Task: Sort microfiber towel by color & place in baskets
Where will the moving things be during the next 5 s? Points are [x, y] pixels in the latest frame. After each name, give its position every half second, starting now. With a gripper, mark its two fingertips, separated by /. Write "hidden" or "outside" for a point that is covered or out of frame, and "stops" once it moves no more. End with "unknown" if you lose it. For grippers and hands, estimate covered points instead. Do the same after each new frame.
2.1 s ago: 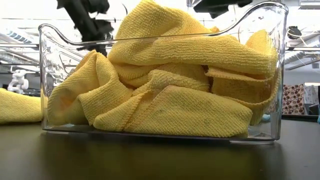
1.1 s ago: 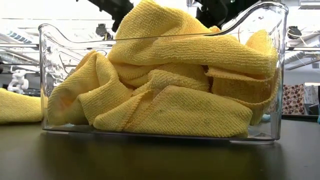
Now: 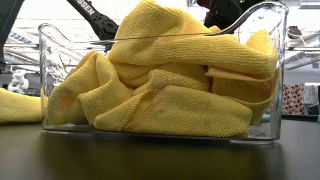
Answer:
robot's left gripper: [151, 94]/[151, 94] [153, 90]/[156, 90] [159, 77]/[164, 77] [155, 46]/[160, 43] [150, 15]/[151, 6] [149, 2]/outside outside outside outside outside outside
robot's right gripper: [190, 49]/[190, 51] [195, 55]/[195, 55] [210, 67]/[211, 66] [230, 82]/[232, 77] [234, 103]/[240, 101] [234, 117]/[241, 115] [231, 122]/[233, 122] [227, 98]/[227, 98] [214, 50]/[214, 50] [198, 31]/[198, 31] [184, 59]/[184, 59]

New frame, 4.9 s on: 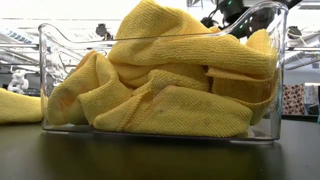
yellow microfiber towel: [21, 107] [21, 107] [21, 107] [21, 107] [21, 107] [21, 107] [21, 107] [21, 107] [21, 107] [21, 108] [23, 97]
robot's left gripper: outside outside outside outside outside outside [115, 17]/[108, 6] [43, 70]/[29, 63] outside outside outside
robot's right gripper: [187, 51]/[187, 51] [176, 76]/[176, 76] [177, 90]/[177, 90] [177, 90]/[178, 91] [178, 77]/[181, 79] [177, 67]/[179, 69] [177, 52]/[179, 54] [187, 32]/[186, 37] [190, 28]/[187, 33] stops

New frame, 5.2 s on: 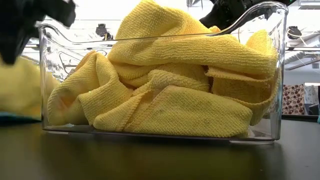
yellow microfiber towel: [24, 89] [59, 40] [93, 21] [121, 13] [106, 27] [108, 29] [110, 30] [109, 29] [109, 33] [112, 40] [116, 46]
robot's left gripper: [9, 71]/[9, 70] [66, 5]/[66, 5] outside outside outside [175, 2]/[175, 2] [184, 62]/[183, 62] [184, 55]/[180, 52] [174, 36]/[168, 31] outside [147, 25]/outside
robot's right gripper: [191, 28]/[188, 34] [193, 29]/[190, 36] [194, 30]/[190, 36] [197, 33]/[192, 39] [202, 25]/[194, 33] outside/[203, 10] [215, 9]/[195, 26] [200, 26]/[183, 41] [189, 32]/[175, 45] [184, 51]/[181, 53] [189, 70]/[188, 71]

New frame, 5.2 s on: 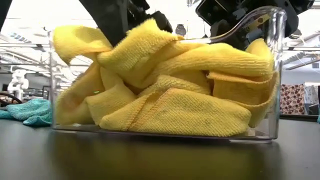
yellow microfiber towel: [118, 49] [133, 52] [140, 59] [134, 67] [127, 58] [122, 41] stops
clear plastic bin of yellow towels: [167, 84] [171, 85] [175, 86] [179, 85] [181, 83] [183, 79] stops
robot's left gripper: [153, 64]/[129, 49] [164, 48]/[148, 29] [169, 77]/[157, 68] [165, 94]/[154, 85] [157, 92]/[144, 78] [160, 41]/[147, 14] [144, 8]/outside [121, 30]/[114, 27] [101, 52]/[97, 53] [63, 95]/[59, 99] [55, 120]/[50, 124]
robot's right gripper: [190, 71]/[189, 71] [193, 72]/[192, 72] [196, 72]/[195, 72] [204, 60]/[197, 64] [212, 18]/[197, 31] outside outside/[228, 5] outside/[230, 10] stops

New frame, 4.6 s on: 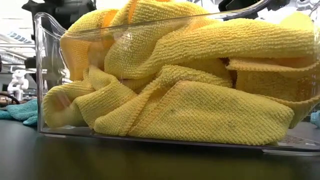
teal microfiber towel: [37, 112] [38, 112] [54, 105] hidden hidden hidden hidden hidden hidden hidden hidden
robot's left gripper: [61, 100]/[57, 105] [54, 122]/[49, 126] [69, 119]/[69, 119] [117, 62]/[117, 63] [140, 34]/[141, 34] [159, 63]/[160, 64] [179, 75]/[179, 75] [171, 101]/[172, 101] [170, 101]/[172, 101] [166, 78]/[171, 75] [155, 72]/[159, 69]
robot's right gripper: outside/[231, 9] outside/[231, 9] outside/[231, 9] [257, 10]/[235, 25] [259, 20]/[239, 33] [259, 18]/[239, 31] [253, 17]/[235, 29] [226, 32]/[218, 37] [201, 56]/[202, 55] [188, 59]/[190, 59] [172, 69]/[176, 69]

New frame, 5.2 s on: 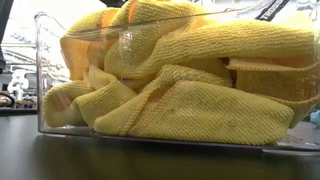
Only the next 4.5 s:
robot's left gripper: [151, 67]/[154, 64] [154, 49]/[154, 42] [159, 29]/[157, 23] outside outside outside outside outside stops
robot's right gripper: [173, 77]/[177, 78] [175, 88]/[177, 88] [182, 57]/[185, 60] [210, 22]/[207, 30] outside/[243, 17] outside/[317, 5] outside outside outside outside

